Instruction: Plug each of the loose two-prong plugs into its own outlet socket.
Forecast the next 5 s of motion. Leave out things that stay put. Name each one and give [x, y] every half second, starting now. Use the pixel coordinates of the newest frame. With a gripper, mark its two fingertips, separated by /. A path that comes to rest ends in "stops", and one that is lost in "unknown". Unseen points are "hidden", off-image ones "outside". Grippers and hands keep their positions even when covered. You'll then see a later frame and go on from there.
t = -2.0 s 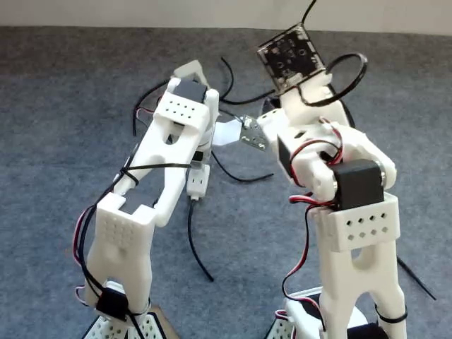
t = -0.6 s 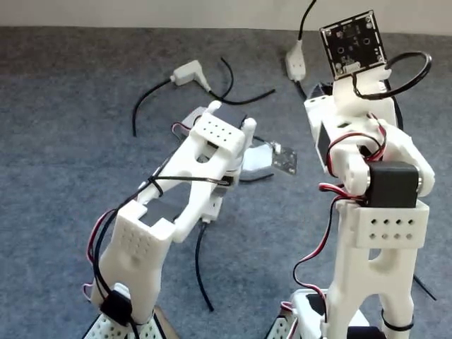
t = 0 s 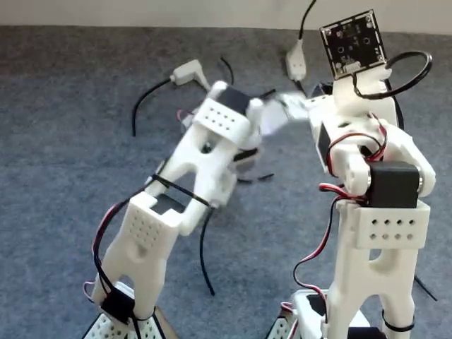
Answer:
white outlet socket with black cord: [222, 189] [196, 178] [189, 187] [190, 181] [193, 166] [196, 152] [163, 164] [163, 175] [166, 188] [155, 187] [155, 187]
white two-prong plug with black cord: hidden hidden hidden [178, 177] [181, 157] [184, 138] [149, 144] [154, 157] [158, 172] [136, 176] [136, 176]
left gripper: [221, 162]/[232, 174] [208, 158]/[233, 171] [211, 186]/[241, 205] [217, 180]/[254, 193] [211, 141]/[255, 146] [205, 102]/[257, 98] [175, 72]/[261, 55] [162, 65]/[238, 31] [154, 70]/[216, 35] [130, 99]/[187, 71] [117, 154]/[162, 159]
right gripper: [319, 84]/[332, 84] [320, 84]/[333, 84] [329, 82]/[342, 83] [342, 79]/[356, 81] [345, 79]/[358, 81] [347, 79]/[361, 81] [353, 75]/[371, 76] [344, 71]/[373, 72] stops

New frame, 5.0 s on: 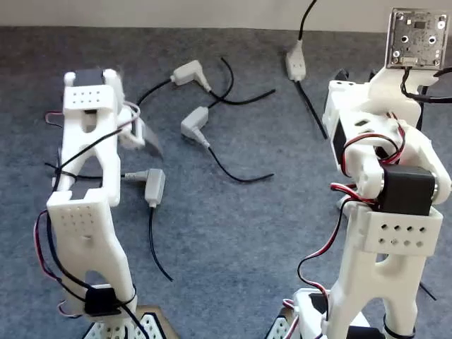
white outlet socket with black cord: [155, 187] [155, 187] [147, 168] [147, 120] [156, 90] [161, 96] stops
white two-prong plug with black cord: [136, 176] [136, 176] [127, 158] [125, 106] [137, 75] [146, 85] stops
left gripper: [117, 154]/[162, 159] [138, 186]/[182, 196] [134, 166]/[162, 170] [134, 115]/[156, 117] [143, 83]/[175, 77] [138, 79]/[192, 63] [119, 79]/[191, 62] [114, 120]/[190, 110] [126, 155]/[190, 154] [138, 169]/[188, 171] [143, 168]/[184, 167]
right gripper: [344, 70]/[374, 71] [344, 70]/[374, 71] [344, 70]/[374, 71] [344, 70]/[374, 71] [344, 70]/[373, 71] [343, 73]/[372, 72] [353, 74]/[387, 73] [360, 112]/[397, 111] [354, 164]/[386, 158] [349, 200]/[376, 186] [342, 217]/[369, 198]

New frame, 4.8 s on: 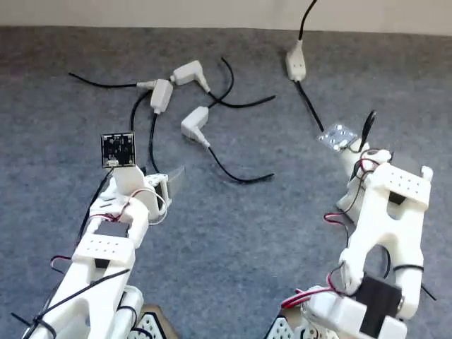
white outlet socket with black cord: [353, 210] [351, 208] [337, 190] [289, 174] [220, 170] [204, 174] [201, 170] stops
left gripper: [143, 168]/[184, 167] [143, 168]/[184, 167] [143, 168]/[184, 167] [138, 169]/[180, 166] [117, 173]/[155, 159] [98, 174]/[128, 151] stops
right gripper: [346, 215]/[372, 196] [337, 220]/[363, 201] [321, 196]/[346, 182] [274, 173]/[297, 165] [209, 164]/[231, 165] [193, 164]/[221, 168] [210, 129]/[242, 122] [271, 123]/[301, 107] [328, 192]/[367, 161] [343, 213]/[380, 187] [347, 215]/[377, 197]

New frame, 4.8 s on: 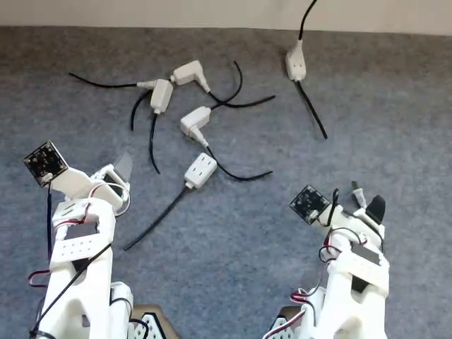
white two-prong plug with black cord: [360, 200] hidden hidden hidden hidden [247, 160] [180, 156] [152, 154] stops
left gripper: [98, 174]/[127, 150] [99, 174]/[129, 149] [100, 174]/[131, 149] [95, 174]/[127, 149] [89, 175]/[121, 151] [73, 179]/[102, 152] [42, 189]/[65, 153] [30, 192]/[49, 154] [47, 181]/[71, 150] [84, 158]/[114, 138] [119, 139]/[155, 129]
right gripper: [346, 216]/[379, 197] [349, 212]/[374, 198] [352, 208]/[368, 199] [324, 192]/[339, 184] [288, 172]/[303, 166] [241, 158]/[255, 154] [175, 155]/[188, 151] [142, 138]/[166, 130] [166, 107]/[196, 95] [252, 99]/[282, 91] [344, 111]/[375, 111]

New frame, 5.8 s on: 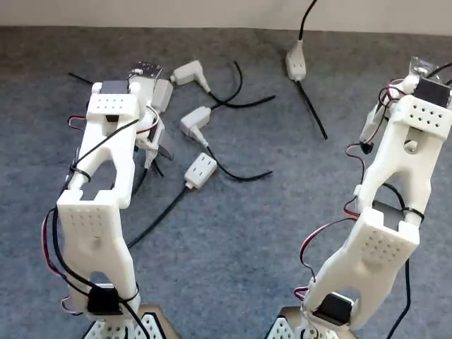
white outlet socket with black cord: [161, 96] hidden hidden hidden [171, 111] stops
white two-prong plug with black cord: [146, 85] [149, 91] [151, 97] [153, 103] stops
white two-prong plug with black cord: [151, 154] [157, 153] [162, 151] [168, 150] [177, 147] [177, 139] [179, 138] [218, 155] [237, 171] hidden [236, 175]
left gripper: [141, 153]/[172, 160] [148, 150]/[174, 157] [155, 147]/[176, 153] [162, 145]/[178, 150] [170, 139]/[187, 143] [169, 132]/[188, 134] [173, 129]/[192, 133] [218, 141]/[232, 148] [230, 157]/[239, 167] [232, 153]/[241, 164] [229, 166]/[239, 174]
right gripper: [366, 150]/[401, 151] [366, 150]/[401, 151] [366, 150]/[401, 151] [366, 150]/[401, 151] [362, 149]/[397, 150] [340, 143]/[376, 143] [302, 127]/[339, 130] [258, 160]/[290, 146] [227, 179]/[256, 159] [219, 173]/[245, 155] [232, 143]/[254, 136]

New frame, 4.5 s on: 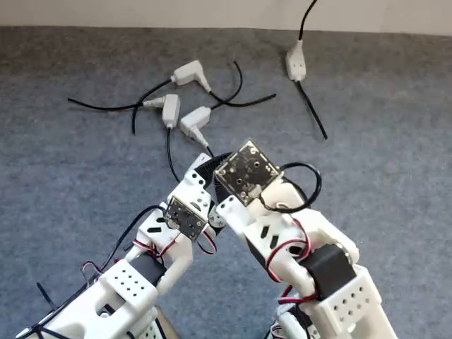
white two-prong plug with black cord: hidden [236, 175] [240, 174] [236, 165] [225, 159] [219, 156] [226, 158] [236, 155] [241, 148] [234, 145] [230, 140]
left gripper: [232, 153]/[241, 164] [229, 166]/[239, 174] [231, 159]/[237, 164] [231, 154]/[236, 159] [221, 152]/[231, 157] [215, 149]/[227, 154] [222, 153]/[232, 158] [230, 151]/[239, 157] [234, 144]/[243, 152] [227, 147]/[240, 155] [218, 157]/[237, 172]
right gripper: [219, 173]/[245, 155] [232, 143]/[254, 136] [258, 138]/[276, 133] [276, 120]/[295, 118] [268, 122]/[283, 125] [231, 140]/[254, 141] [218, 154]/[246, 151] [215, 160]/[251, 153] [222, 154]/[259, 150] [221, 151]/[242, 150] [220, 145]/[239, 143]

